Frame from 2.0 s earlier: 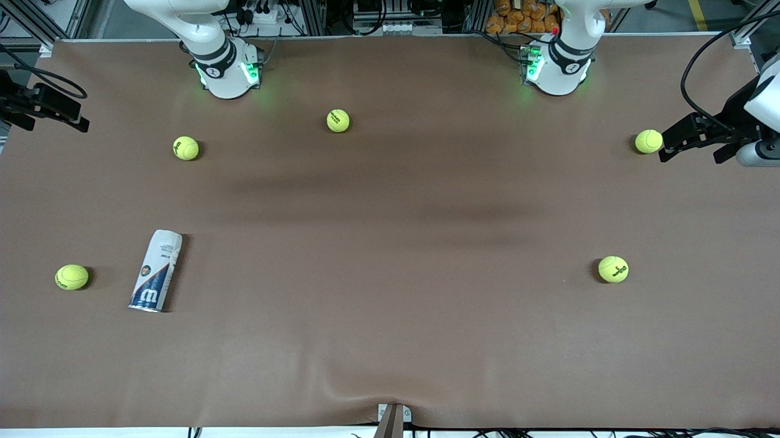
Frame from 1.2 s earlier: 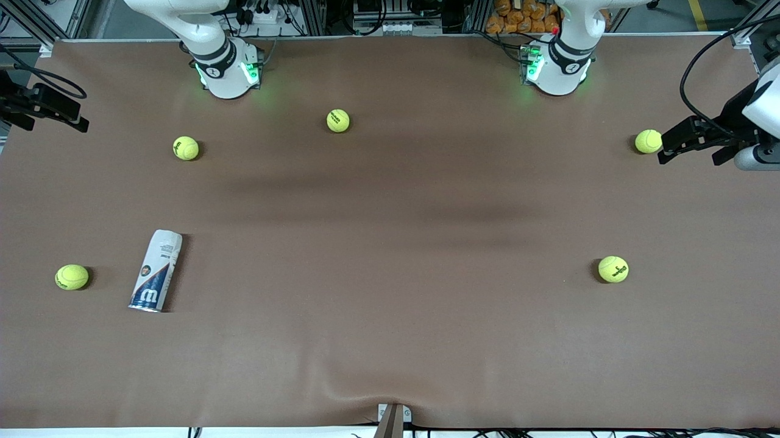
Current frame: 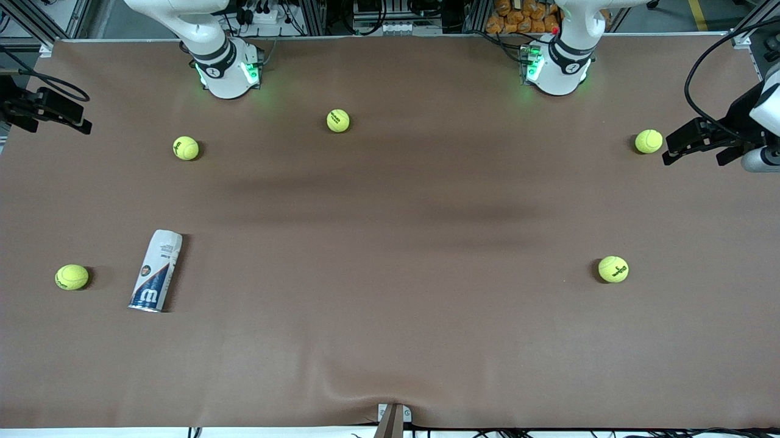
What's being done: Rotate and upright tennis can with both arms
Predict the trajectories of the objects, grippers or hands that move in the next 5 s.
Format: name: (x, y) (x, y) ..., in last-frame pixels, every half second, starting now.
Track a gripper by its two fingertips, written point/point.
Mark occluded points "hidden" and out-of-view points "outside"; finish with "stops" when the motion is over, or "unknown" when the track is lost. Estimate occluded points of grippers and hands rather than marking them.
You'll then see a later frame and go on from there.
robot's right gripper: (39, 127)/(88, 129) (45, 131)/(93, 132) (65, 167)/(110, 168) (96, 209)/(136, 212) (120, 242)/(156, 246) (130, 258)/(164, 261) (132, 269)/(165, 269) (137, 272)/(169, 271) stops

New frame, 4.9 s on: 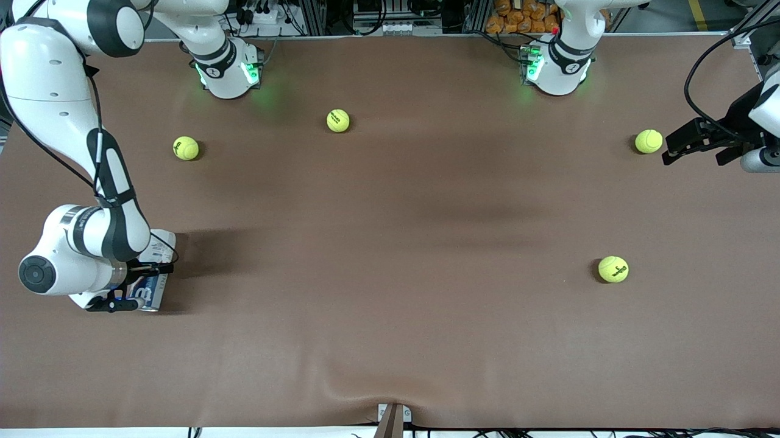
white and blue tennis can: (154, 270) (152, 272) (156, 278) (229, 259) (312, 238) (384, 220) (394, 215) (401, 209) (402, 202) (403, 195) (403, 187)
robot's left gripper: (666, 161)/(716, 161) (666, 161)/(716, 161) (666, 161)/(715, 161) (665, 162)/(715, 161) (664, 163)/(713, 162) (663, 164)/(712, 164) (656, 166)/(704, 167) (648, 169)/(693, 170) (626, 174)/(665, 177) (601, 184)/(633, 189) (573, 190)/(595, 199)
robot's right gripper: (141, 268)/(169, 267) (142, 269)/(168, 267) (145, 278)/(168, 274) (195, 273)/(219, 261) (303, 244)/(321, 223) (375, 225)/(384, 200) (397, 221)/(398, 196) (407, 220)/(409, 193) (396, 201)/(406, 171) (311, 214)/(339, 186) (210, 216)/(252, 199)

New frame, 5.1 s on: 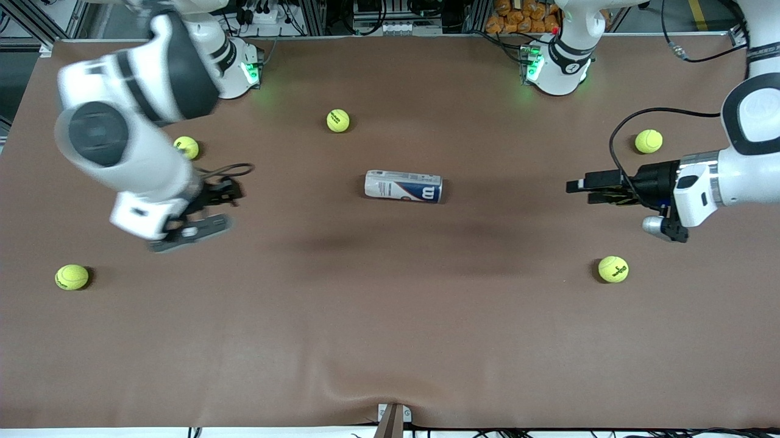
white and blue tennis can: (403, 186) (402, 196) (402, 193) (402, 193) (402, 195) (402, 195) (402, 195) (402, 195) (401, 196) (400, 199) (404, 211)
robot's left gripper: (568, 189)/(588, 199) (552, 199)/(561, 212) (524, 210)/(526, 222) (498, 205)/(496, 215) (470, 208)/(469, 216) (450, 205)/(451, 212) (443, 198)/(444, 205) (424, 194)/(426, 200) (425, 199)/(426, 200) (423, 209)/(423, 209) (426, 221)/(426, 221)
robot's right gripper: (190, 217)/(234, 201) (115, 192)/(161, 186) (64, 172)/(110, 171) (19, 135)/(67, 138) (26, 129)/(74, 134) (12, 130)/(62, 132) (13, 129)/(64, 130) (12, 131)/(63, 132) stops

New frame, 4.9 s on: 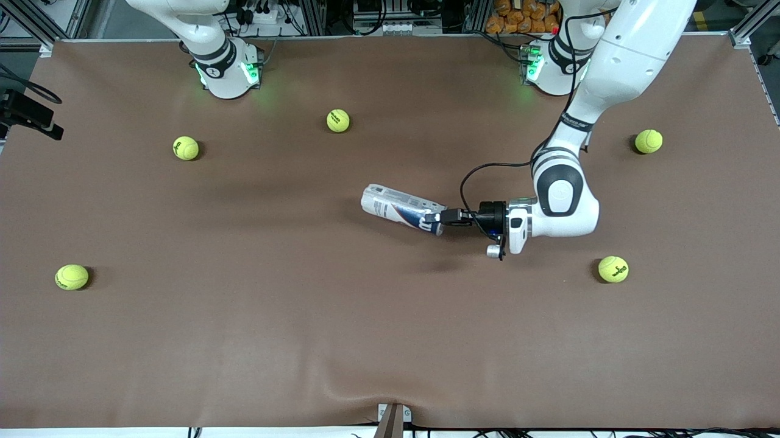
white and blue tennis can: (403, 209) (405, 220) (401, 217) (397, 197) (400, 190) (403, 193) (397, 199) stops
robot's left gripper: (424, 219)/(425, 219) (419, 230)/(419, 230) (404, 225)/(406, 225) (391, 197)/(392, 197) (390, 193)/(391, 193) (391, 196)/(392, 195) (384, 204)/(385, 203) (380, 205)/(387, 201) (366, 208)/(394, 194) (355, 201)/(389, 185) (377, 207)/(413, 189)

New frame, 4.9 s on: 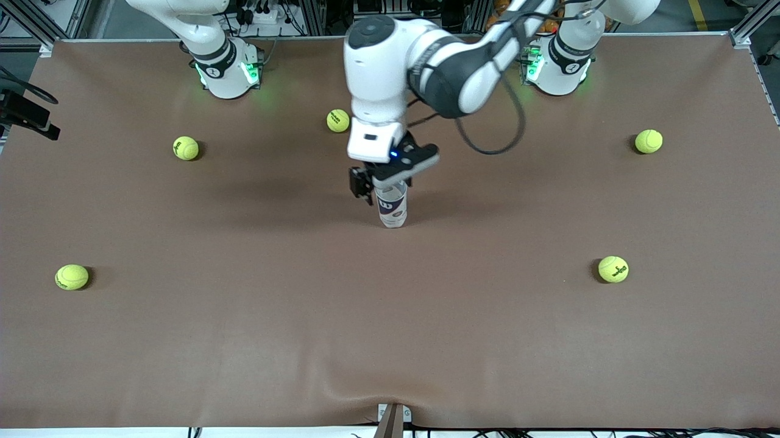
robot's left gripper: (370, 202)/(405, 185) (432, 244)/(469, 225) (502, 276)/(541, 257) (580, 278)/(621, 264) (644, 229)/(694, 220) (679, 172)/(733, 165) (681, 147)/(735, 142) (716, 157)/(773, 151) (722, 159)/outside (700, 158)/(756, 155) (695, 158)/(751, 155)

